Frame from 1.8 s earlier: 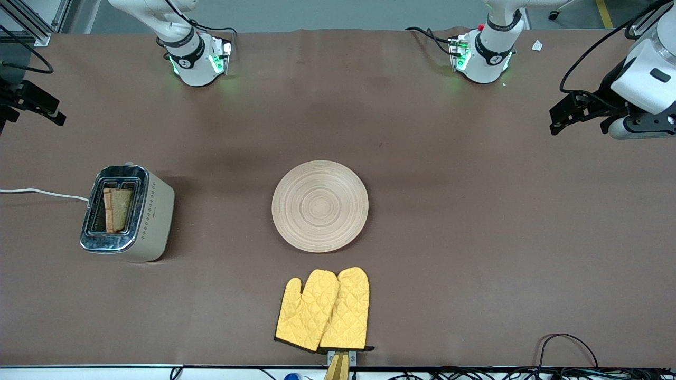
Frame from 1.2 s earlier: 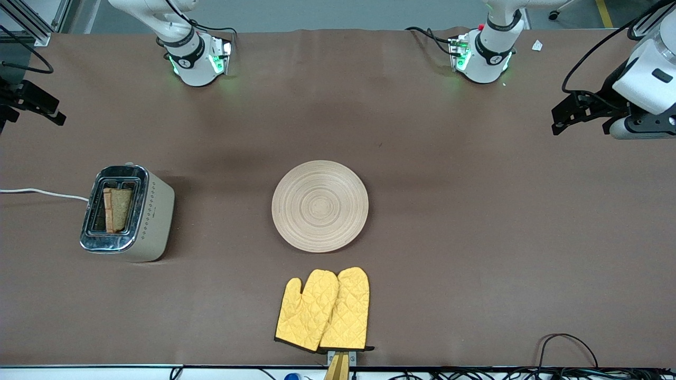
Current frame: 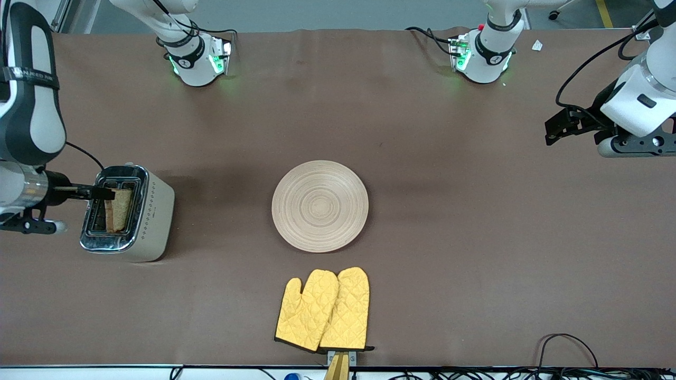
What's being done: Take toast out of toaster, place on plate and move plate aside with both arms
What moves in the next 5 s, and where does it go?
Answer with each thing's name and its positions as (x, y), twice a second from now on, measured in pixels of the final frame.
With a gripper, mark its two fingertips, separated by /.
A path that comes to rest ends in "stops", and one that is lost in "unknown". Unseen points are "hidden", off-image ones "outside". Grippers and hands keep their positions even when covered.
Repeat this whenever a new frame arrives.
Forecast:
slice of toast: (119, 210) (119, 210) (119, 211) (105, 198) (152, 190) (238, 197) (282, 203) (300, 206) (316, 209) (324, 211) (324, 211)
robot's left gripper: (549, 141)/(593, 141) (549, 142)/(593, 141) (547, 143)/(591, 142) (547, 144)/(591, 144) (555, 144)/(599, 143) (556, 150)/(600, 149) (536, 173)/(576, 174) (525, 179)/(562, 183) (502, 190)/(532, 194) (450, 207)/(471, 212) (397, 206)/(406, 212)
robot's right gripper: (80, 193)/(112, 195) (102, 199)/(116, 200) (112, 200)/(115, 200) (84, 188)/(87, 188) (128, 172)/(130, 172) (241, 186)/(243, 186) (278, 191)/(281, 191) (281, 201)/(300, 206) (224, 217)/(256, 229) (144, 215)/(180, 224) (64, 186)/(104, 190)

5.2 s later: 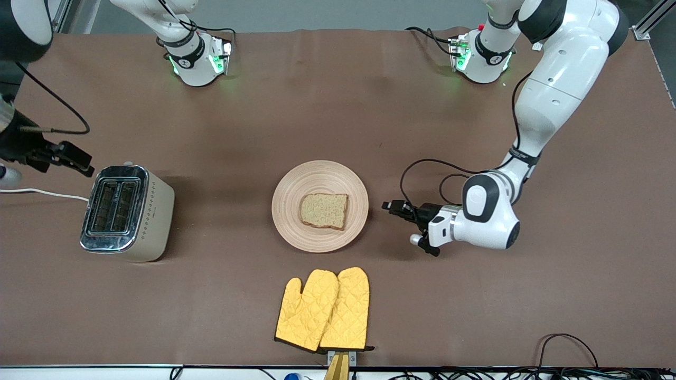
slice of toast: (324, 211) (324, 211) (324, 211) (333, 214) (376, 225) (428, 236) (469, 237) (486, 235) stops
round wooden plate: (320, 206) (320, 206) (320, 206) (329, 210) (372, 222) (424, 234) (465, 235) (483, 232) stops
robot's left gripper: (381, 204)/(387, 209) (361, 204)/(367, 208) (362, 204)/(363, 205) (363, 208)/(364, 209) (400, 214)/(401, 215) (475, 224)/(476, 224) (514, 223)/(515, 224) (530, 220)/(531, 221) (544, 226)/(552, 230) (553, 232)/(572, 237) (571, 220)/(606, 223)
robot's right gripper: (47, 167)/(89, 171) (33, 134)/(74, 138) (20, 126)/(64, 128) (23, 122)/(67, 124) stops

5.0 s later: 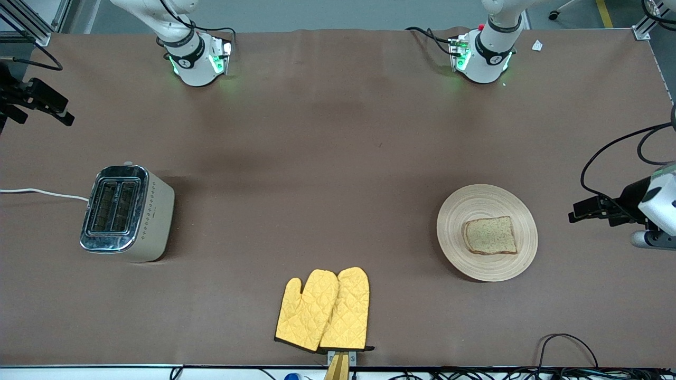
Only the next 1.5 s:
robot's left gripper: (571, 219)/(608, 222) (570, 198)/(611, 203) (554, 159)/(600, 165) (560, 121)/(609, 126)

